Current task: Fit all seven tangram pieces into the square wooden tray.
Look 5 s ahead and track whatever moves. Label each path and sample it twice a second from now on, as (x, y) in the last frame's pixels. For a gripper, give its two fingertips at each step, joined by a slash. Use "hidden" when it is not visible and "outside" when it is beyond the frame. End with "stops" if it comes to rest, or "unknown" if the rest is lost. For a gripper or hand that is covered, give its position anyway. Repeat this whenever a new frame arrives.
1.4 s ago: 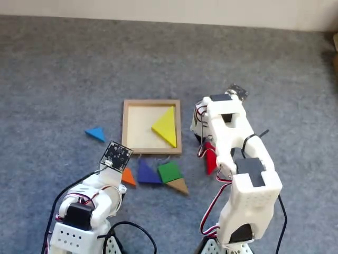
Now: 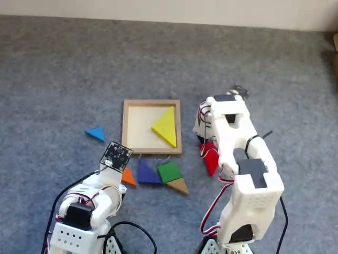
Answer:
large red triangle: (212, 156) (212, 156) (212, 155) (211, 155) (211, 155) (209, 155) (208, 152) hidden (192, 99) hidden (190, 99)
right gripper: (205, 144)/(228, 159) (203, 145)/(227, 158) (201, 146)/(227, 158) (199, 148)/(226, 157) (198, 148)/(222, 155) (198, 147)/(217, 153) (196, 146)/(216, 148) (195, 134)/(212, 130) (184, 117)/(200, 107) (189, 116)/(205, 107) (194, 108)/(211, 103)

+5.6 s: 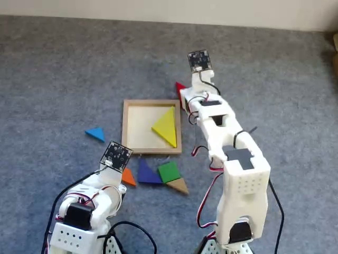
large red triangle: (190, 98) (196, 115) (203, 141) (205, 146) (210, 149) (218, 154) (224, 166) stops
right gripper: (192, 104)/(209, 101) (194, 117)/(211, 111) (200, 138)/(216, 131) (201, 142)/(217, 135) (201, 153)/(218, 144) (206, 153)/(224, 148) (204, 164)/(226, 152) (203, 169)/(226, 155) stops

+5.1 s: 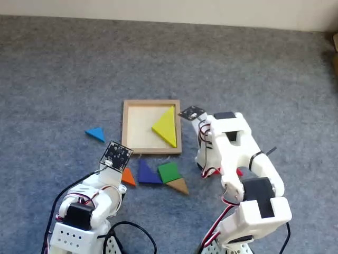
large red triangle: (224, 168) (223, 169) (222, 162) hidden hidden hidden (162, 120) (162, 120) (160, 119) (156, 118) (151, 116)
right gripper: (205, 170)/(227, 158) (206, 172)/(224, 161) (205, 168)/(223, 158) (191, 152)/(208, 140) (171, 142)/(185, 131) (166, 137)/(181, 125) (171, 135)/(187, 126) (174, 134)/(190, 126) (173, 133)/(189, 125) (168, 131)/(184, 123) (163, 130)/(179, 121)

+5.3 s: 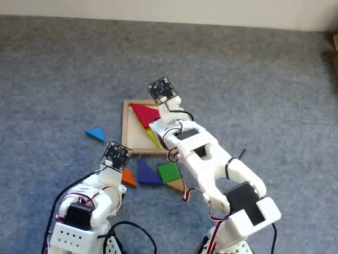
large red triangle: (148, 115) (148, 114) (153, 115) (160, 116) (162, 116) (159, 113) (156, 111) (151, 111) stops
right gripper: (160, 129)/(175, 120) (157, 129)/(173, 119) (161, 130)/(176, 119) (169, 129)/(184, 118) (172, 128)/(187, 118) (166, 124)/(181, 115) (158, 122)/(174, 112) (155, 124)/(171, 114) (157, 128)/(174, 116) (174, 140)/(190, 130) (185, 144)/(201, 136)

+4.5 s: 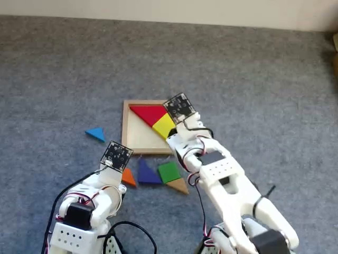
right gripper: (174, 140)/(190, 130) (185, 144)/(201, 136) (196, 148)/(212, 142) (192, 168)/(207, 162) (178, 191)/(192, 180) (174, 194)/(187, 181) (173, 193)/(187, 180) (173, 191)/(187, 178) (172, 189)/(187, 177) (175, 185)/(190, 174) (178, 182)/(193, 171)

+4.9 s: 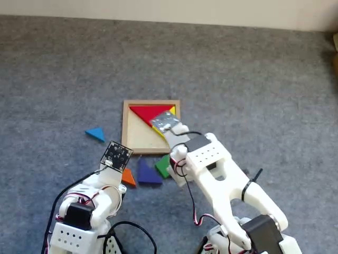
right gripper: (178, 182)/(193, 171) (177, 184)/(192, 173) (176, 187)/(191, 176) (176, 188)/(190, 176) (176, 187)/(189, 175) (177, 187)/(187, 176) (177, 187)/(186, 177) (178, 185)/(187, 176) (179, 184)/(188, 175) (181, 181)/(189, 173) (182, 176)/(190, 168)

